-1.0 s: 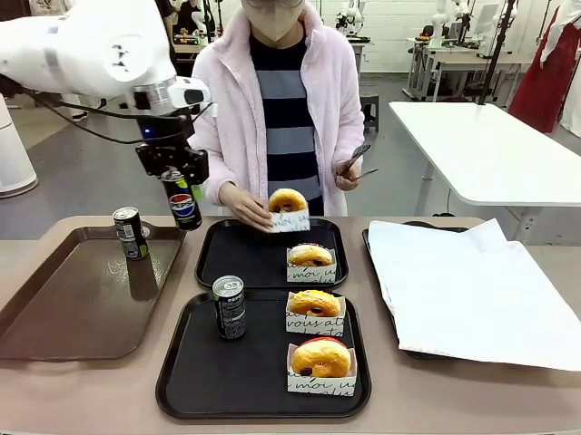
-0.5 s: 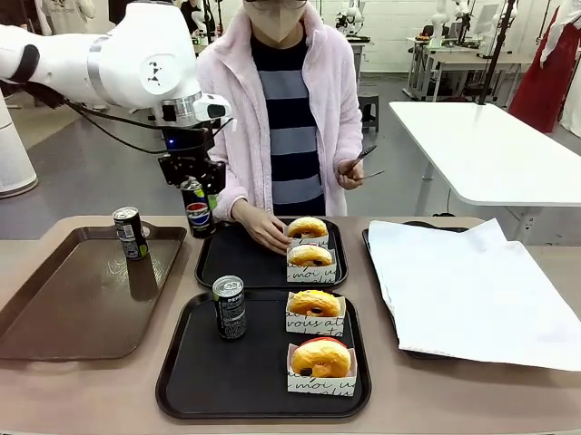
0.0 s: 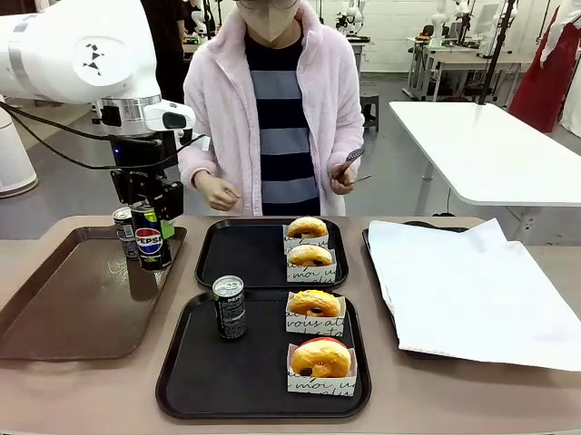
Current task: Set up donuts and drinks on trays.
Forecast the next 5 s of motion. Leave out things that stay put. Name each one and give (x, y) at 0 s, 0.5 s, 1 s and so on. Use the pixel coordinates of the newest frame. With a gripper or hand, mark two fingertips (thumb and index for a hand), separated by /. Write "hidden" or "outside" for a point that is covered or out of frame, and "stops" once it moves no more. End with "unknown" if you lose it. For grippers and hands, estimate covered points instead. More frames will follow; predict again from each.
black Pepsi can: (151, 237) (194, 217) (224, 214) (226, 232) stops
metal tongs: (350, 169) (337, 160) (334, 158) (333, 160) (342, 166) (348, 168) (348, 168) (349, 168) (349, 170) stops
hand on the right: (333, 175)/(342, 180) (321, 169)/(330, 175) (319, 169)/(328, 174) (319, 171)/(328, 177) (328, 175)/(337, 180) (331, 176)/(340, 181) (332, 176)/(342, 182) stops
robot's left gripper: (168, 237)/(147, 228) (208, 217)/(188, 210) (238, 215)/(219, 209) (240, 231)/(221, 224) (240, 233)/(221, 226) (245, 232)/(217, 222) (248, 216)/(216, 204) (239, 208)/(204, 196) (239, 210)/(205, 198) (233, 206)/(197, 196) (123, 206)/(78, 199)

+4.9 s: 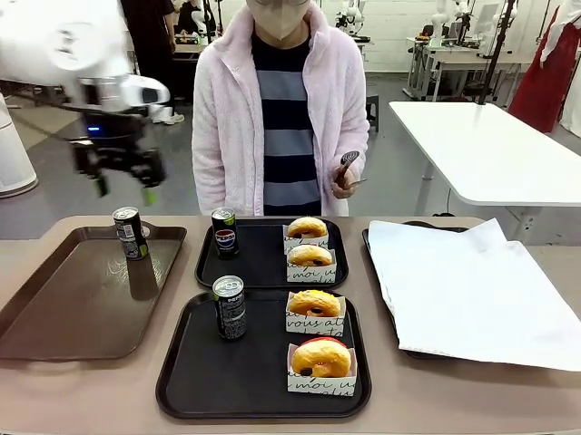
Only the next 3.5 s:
robot's left gripper: (150, 203)/(107, 195) (101, 211)/(54, 205) (130, 196)/(86, 191) (101, 184)/(85, 202) (12, 186)/(14, 221) outside stops

